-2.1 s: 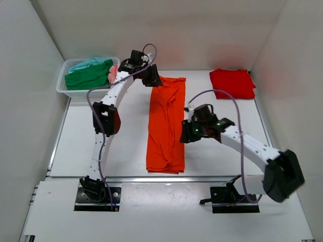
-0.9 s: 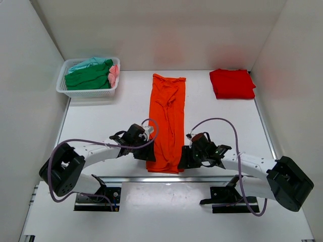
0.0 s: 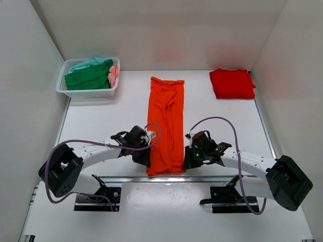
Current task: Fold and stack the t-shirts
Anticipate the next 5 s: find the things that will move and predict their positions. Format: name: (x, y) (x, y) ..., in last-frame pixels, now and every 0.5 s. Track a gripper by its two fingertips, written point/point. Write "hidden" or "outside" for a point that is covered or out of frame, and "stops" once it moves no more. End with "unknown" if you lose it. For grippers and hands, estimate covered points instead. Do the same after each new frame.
orange t-shirt: (166, 128) (166, 129) (166, 130) (166, 130) (166, 116) (166, 112) (166, 110) (166, 108) (166, 108) (166, 109) (165, 112)
robot's left gripper: (149, 165)/(150, 165) (144, 167)/(151, 169) (147, 173)/(147, 173) (148, 166)/(148, 166) (149, 126)/(149, 126) (150, 114)/(150, 114) (150, 105)/(150, 105) (146, 101)/(151, 98) (145, 136)/(153, 134) (145, 131)/(153, 128) (151, 134)/(151, 134)
robot's right gripper: (183, 168)/(183, 168) (182, 171)/(182, 171) (182, 173)/(182, 173) (183, 171)/(183, 171) (181, 137)/(181, 137) (182, 120)/(182, 120) (182, 112)/(182, 112) (185, 103)/(189, 104) (177, 134)/(183, 134) (177, 135)/(184, 136) (181, 139)/(181, 139)

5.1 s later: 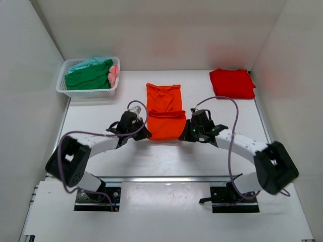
orange t-shirt: (165, 113) (164, 124) (163, 118) (163, 111) (163, 107) (163, 107) (163, 107) (163, 107) (163, 112) (163, 120) (162, 125)
robot's left gripper: (150, 135)/(150, 135) (148, 152)/(148, 152) (150, 123)/(150, 123) (145, 102)/(146, 101) (140, 95)/(150, 88) (142, 101)/(153, 95) (143, 98)/(153, 93) (147, 96)/(153, 93) (153, 100)/(153, 100) (151, 115)/(151, 115) (145, 124)/(145, 124)
robot's right gripper: (180, 139)/(180, 139) (183, 158)/(183, 158) (182, 121)/(182, 121) (176, 97)/(176, 97) (187, 91)/(195, 93) (178, 94)/(185, 96) (176, 98)/(182, 99) (176, 98)/(180, 99) (177, 99)/(177, 99) (174, 113)/(174, 113) (181, 131)/(181, 131)

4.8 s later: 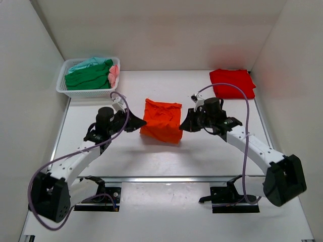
orange t-shirt: (162, 122) (161, 132) (161, 133) (161, 128) (160, 128) (160, 128) (157, 129) (160, 124) (186, 104) (221, 78) (229, 81)
robot's left gripper: (146, 121)/(146, 121) (143, 128)/(143, 128) (143, 121)/(143, 121) (138, 111)/(141, 109) (136, 111)/(148, 106) (143, 123)/(153, 116) (144, 122)/(153, 115) (137, 126)/(148, 119) (132, 119)/(143, 112) (129, 125)/(140, 118) (128, 128)/(140, 121)
robot's right gripper: (180, 128)/(180, 128) (181, 132)/(181, 132) (181, 123)/(181, 123) (173, 103)/(175, 103) (178, 113)/(187, 113) (168, 125)/(177, 126) (161, 126)/(168, 131) (162, 125)/(162, 125) (194, 100)/(194, 100) (226, 74)/(226, 74) (237, 84)/(237, 84)

